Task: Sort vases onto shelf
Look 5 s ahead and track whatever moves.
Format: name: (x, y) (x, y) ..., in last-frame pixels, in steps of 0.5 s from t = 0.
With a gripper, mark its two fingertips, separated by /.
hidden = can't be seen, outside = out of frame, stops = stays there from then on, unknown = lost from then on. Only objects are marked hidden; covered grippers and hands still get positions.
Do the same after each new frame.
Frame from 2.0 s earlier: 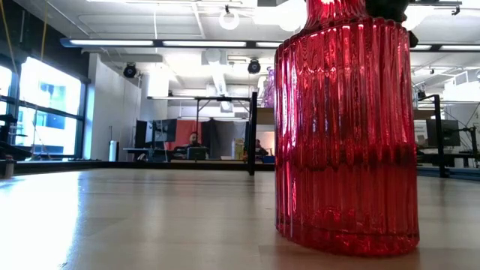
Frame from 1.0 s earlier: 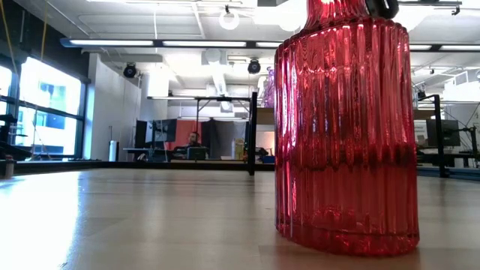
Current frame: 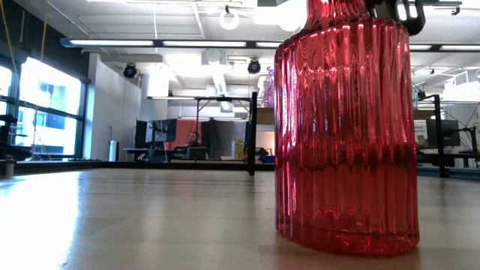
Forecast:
red ribbed glass vase: (345, 124) (345, 124) (345, 124) (358, 124) (312, 112) (318, 96) (341, 79) (353, 67) (348, 62) (341, 59) (333, 68)
robot's right gripper: (299, 3)/(312, 32) outside/(325, 23) (314, 5)/(331, 40) (318, 30)/(337, 62) (331, 58)/(332, 59) (337, 62)/(337, 63) (353, 36)/(353, 36) (345, 24)/(345, 24) (350, 23)/(350, 23) (344, 42)/(344, 42) (337, 51)/(337, 51)

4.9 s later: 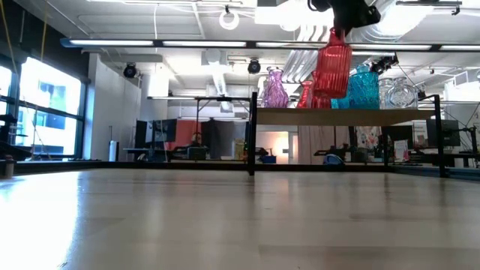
red ribbed glass vase: (333, 67) (334, 73) (330, 81) (327, 84) (324, 85) stops
robot's right gripper: (337, 50)/(337, 50) (338, 58)/(338, 58) (334, 67)/(334, 67) (331, 71)/(331, 71) (328, 72)/(328, 72) (328, 71)/(328, 71) (324, 73)/(325, 74) (322, 74)/(322, 74) stops

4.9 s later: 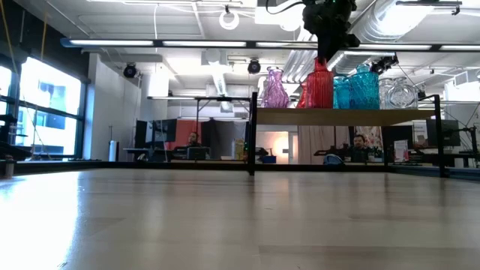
robot's right gripper: (320, 75)/(321, 75) (321, 75)/(321, 75) (319, 74)/(322, 76) (318, 74)/(321, 76) (318, 74)/(322, 77) (317, 74)/(322, 77) (318, 74)/(323, 77) (318, 63)/(323, 66) (329, 56)/(333, 60) (347, 21)/(350, 26) outside

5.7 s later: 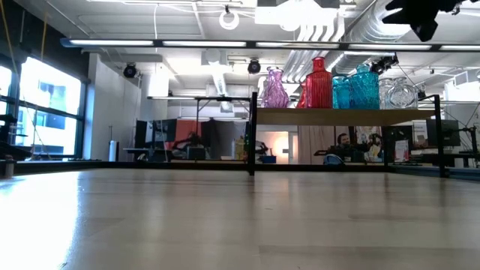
robot's left gripper: outside outside outside outside outside (159, 1)/outside outside outside outside outside outside
robot's right gripper: (381, 25)/(379, 35) (395, 31)/(391, 41) (388, 41)/(384, 52) (374, 67)/(371, 77) (370, 85)/(367, 94) stops

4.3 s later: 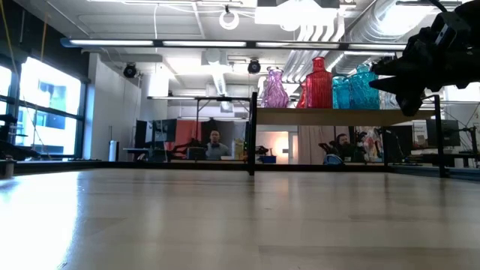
purple ribbed glass vase: hidden hidden hidden hidden hidden hidden hidden (80, 50) (141, 55) (171, 57) (199, 48)
robot's left gripper: outside outside outside outside outside outside outside outside (141, 15)/(142, 14) (160, 28)/(160, 27) (176, 37)/(177, 36)

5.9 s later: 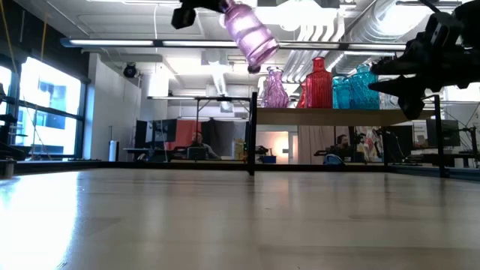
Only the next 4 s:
purple ribbed glass vase: (249, 32) (261, 16) (269, 2) (269, 2) (269, 3) (268, 4) (263, 6) (259, 9) (250, 16)
robot's left gripper: (224, 11)/(225, 10) outside outside outside outside outside outside outside outside
robot's right gripper: (369, 88)/(366, 99) (371, 78)/(365, 107) (373, 73)/(364, 109) (363, 66)/(362, 106) (370, 30)/(361, 73) outside/(377, 15) outside/(358, 5) outside/(315, 5) outside/(285, 8)

